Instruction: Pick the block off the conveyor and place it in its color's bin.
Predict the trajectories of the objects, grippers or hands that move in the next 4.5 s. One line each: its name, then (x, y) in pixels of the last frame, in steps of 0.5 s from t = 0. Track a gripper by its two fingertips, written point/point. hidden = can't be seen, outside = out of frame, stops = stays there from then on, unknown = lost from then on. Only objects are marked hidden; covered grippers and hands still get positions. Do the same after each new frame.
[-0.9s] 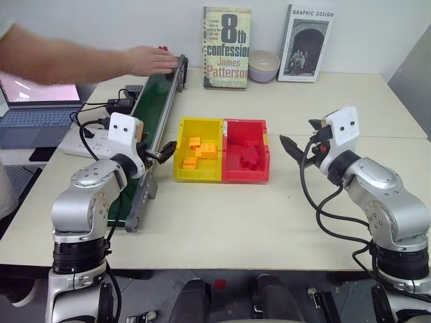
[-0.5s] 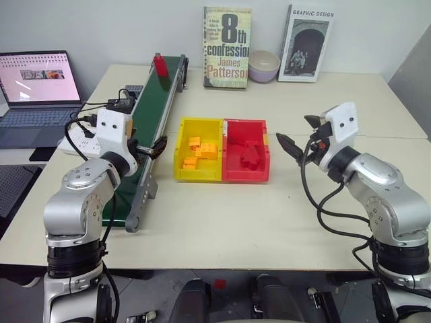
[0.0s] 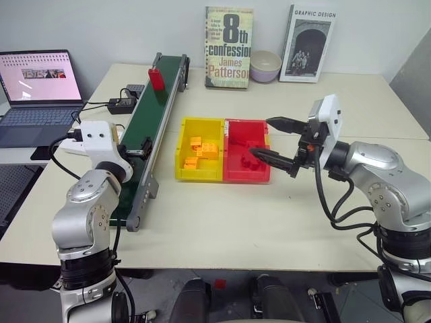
red block: (156, 79) (150, 94) (142, 111) (133, 133) (123, 155) (121, 166) (198, 132) (234, 141) (233, 151) (232, 155)
left gripper: (112, 136)/(149, 138) (111, 133)/(147, 134) (113, 131)/(148, 133) (113, 140)/(141, 141) (113, 149)/(135, 149) (112, 159)/(131, 159) (202, 128)/(214, 135) (250, 132)/(255, 145) (209, 118)/(219, 140) (177, 122)/(189, 147)
right gripper: (249, 149)/(266, 120) (247, 157)/(263, 127) (244, 164)/(257, 131) (245, 165)/(257, 132) (246, 166)/(257, 133) (244, 165)/(257, 132) (263, 161)/(285, 134) (269, 170)/(296, 148) (264, 163)/(287, 137) (260, 163)/(277, 134)

